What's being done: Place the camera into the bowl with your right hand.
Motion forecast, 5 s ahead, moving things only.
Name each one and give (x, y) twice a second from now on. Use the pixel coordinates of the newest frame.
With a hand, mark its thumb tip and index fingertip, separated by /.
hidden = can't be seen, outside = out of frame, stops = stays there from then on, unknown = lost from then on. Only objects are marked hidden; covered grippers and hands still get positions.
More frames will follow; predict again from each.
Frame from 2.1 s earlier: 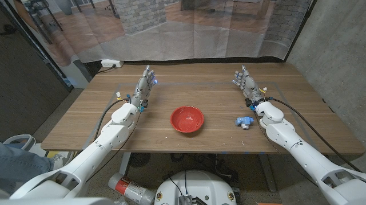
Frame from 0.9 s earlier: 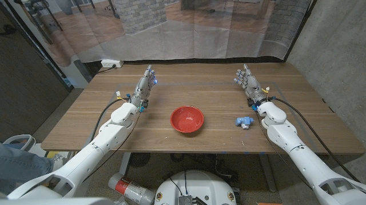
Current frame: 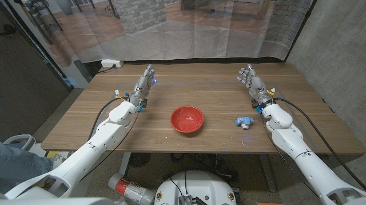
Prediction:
right robot hand: (249, 64)/(242, 69) (250, 64)/(244, 68) (253, 64)/(245, 69) (254, 65)/(247, 68) (256, 66)/(248, 68) (257, 66)/(249, 68) (257, 67)/(249, 68) (256, 69)/(248, 70) (255, 71)/(246, 72) (253, 74)/(245, 74) (252, 76)/(246, 75)

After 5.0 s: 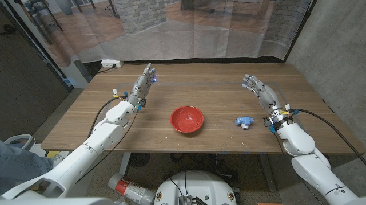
right robot hand: (252, 76)/(246, 75) (251, 79)/(246, 77) (250, 81)/(246, 79) (249, 84)/(245, 81) (248, 87)/(245, 83) (246, 90)/(244, 85) (244, 93)/(243, 85) (241, 97)/(241, 87) (240, 100)/(241, 88) (238, 103)/(240, 90) (236, 107)/(239, 92)

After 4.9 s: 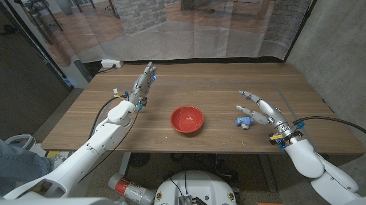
right robot hand: (236, 106)/(239, 91) (234, 110)/(238, 93) (233, 113)/(236, 95) (233, 115)/(235, 96) (233, 118)/(234, 98) (233, 119)/(234, 100) (234, 121)/(235, 102) (236, 124)/(236, 103) (237, 125)/(238, 105) (238, 126)/(239, 108) (239, 128)/(240, 110)

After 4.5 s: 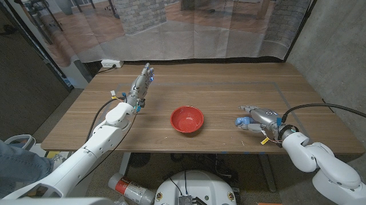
blue toy camera: (244, 122) (244, 122) (244, 122) (244, 122) (245, 122) (246, 122) (246, 121) (246, 118) (246, 114) (246, 110) (244, 108)
right robot hand: (238, 126)/(239, 108) (239, 128)/(240, 110) (240, 129)/(241, 112) (241, 130)/(242, 114) (242, 129)/(242, 115) (242, 127)/(243, 116) (243, 125)/(243, 115) (244, 122)/(243, 112) (245, 118)/(243, 108) (245, 114)/(243, 104) (244, 112)/(241, 102)

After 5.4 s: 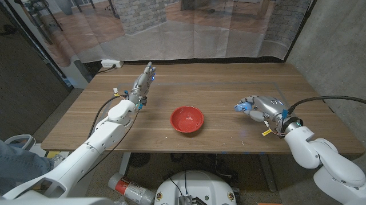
blue toy camera: (243, 107) (240, 107) (236, 107) (231, 107) (227, 106) (222, 106) (216, 105) (211, 105) (205, 105) (199, 105) (193, 107)
right robot hand: (243, 111)/(240, 101) (240, 111)/(236, 102) (236, 111)/(231, 102) (232, 111)/(227, 101) (227, 110)/(222, 101) (222, 110)/(216, 101) (217, 109)/(211, 100) (212, 109)/(205, 100) (206, 109)/(199, 100) (201, 109)/(194, 101) (196, 111)/(188, 103)

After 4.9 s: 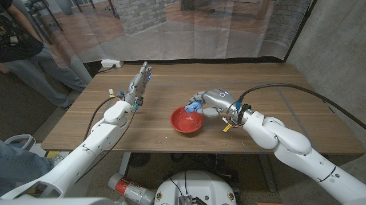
blue toy camera: (194, 107) (190, 109) (187, 110) (184, 112) (181, 114) (180, 115) (181, 117) (182, 118) (183, 119) (185, 120) (186, 121)
right robot hand: (197, 110)/(189, 102) (193, 112)/(185, 104) (190, 113)/(181, 106) (186, 114)/(178, 108) (184, 116)/(176, 109) (183, 118)/(174, 111) (182, 119)/(174, 112) (183, 120)/(175, 114) (185, 121)/(178, 114) (186, 122)/(180, 115) (188, 123)/(182, 116)

